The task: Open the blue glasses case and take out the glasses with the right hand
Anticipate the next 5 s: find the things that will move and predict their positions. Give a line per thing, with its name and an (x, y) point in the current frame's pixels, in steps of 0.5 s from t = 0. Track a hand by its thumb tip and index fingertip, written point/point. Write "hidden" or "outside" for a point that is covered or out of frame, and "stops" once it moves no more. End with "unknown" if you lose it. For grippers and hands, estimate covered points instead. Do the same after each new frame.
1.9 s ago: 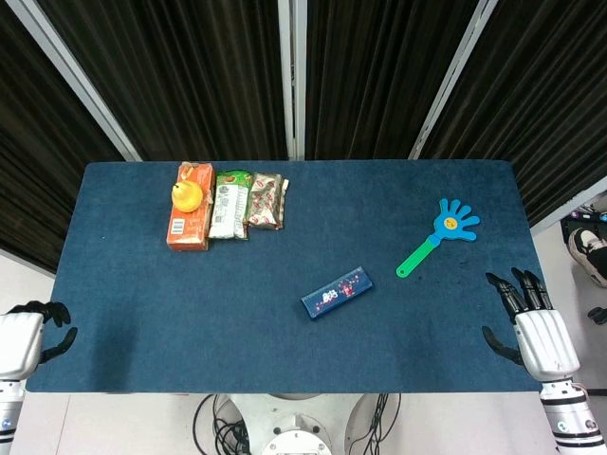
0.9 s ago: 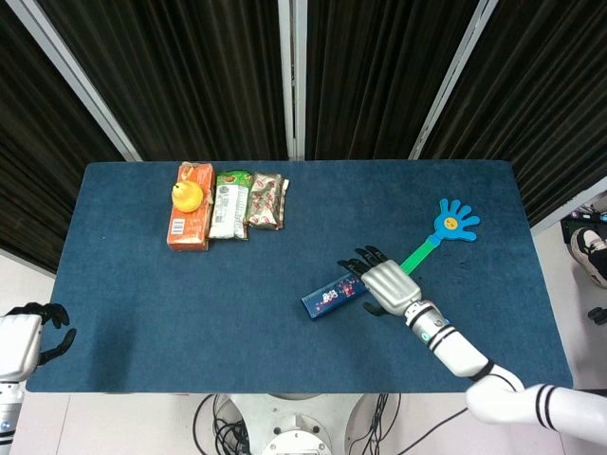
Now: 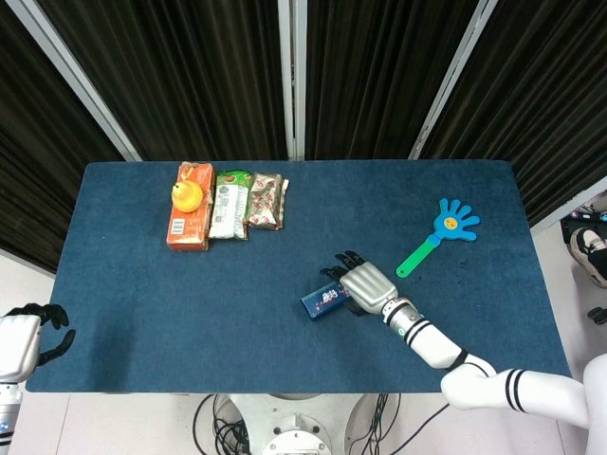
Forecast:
blue glasses case: (337, 293) (335, 291) (332, 289) (326, 281) (325, 280) (329, 265) (341, 249) (342, 248) (367, 260) (373, 264) (362, 269)
thin-framed glasses: hidden hidden (332, 290) (332, 289) (332, 289) (328, 278) (329, 258) hidden (358, 260) (358, 260) (351, 260)
right robot hand: (345, 302)/(322, 271) (340, 300)/(319, 276) (334, 288)/(316, 270) (325, 283)/(301, 249) (325, 312)/(291, 266) (309, 293)/(279, 247) (316, 261)/(297, 223) (313, 265)/(290, 234) (346, 263)/(324, 228) (358, 271)/(334, 227) (331, 273)/(306, 231)

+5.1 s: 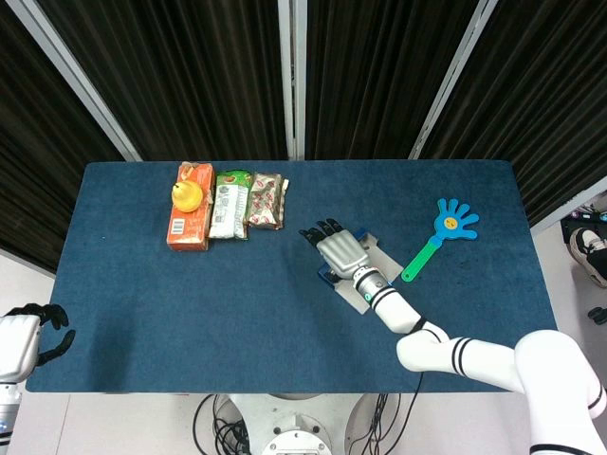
blue glasses case: (360, 270) (338, 273) (338, 273) (338, 273) (338, 273) (338, 271) (342, 263) (344, 268) (340, 272) stops
thin-framed glasses: (350, 260) (335, 257) (335, 257) (335, 257) (335, 257) (334, 255) (338, 248) (343, 264) (350, 292) stops
right robot hand: (325, 274)/(301, 232) (303, 263)/(285, 216) (333, 259)/(319, 233) (333, 254)/(323, 236) (333, 251)/(325, 237) (332, 250)/(325, 236) (336, 244)/(328, 232) (341, 248)/(334, 236) (331, 261)/(317, 227) (351, 285)/(340, 264) (356, 295)/(350, 284)

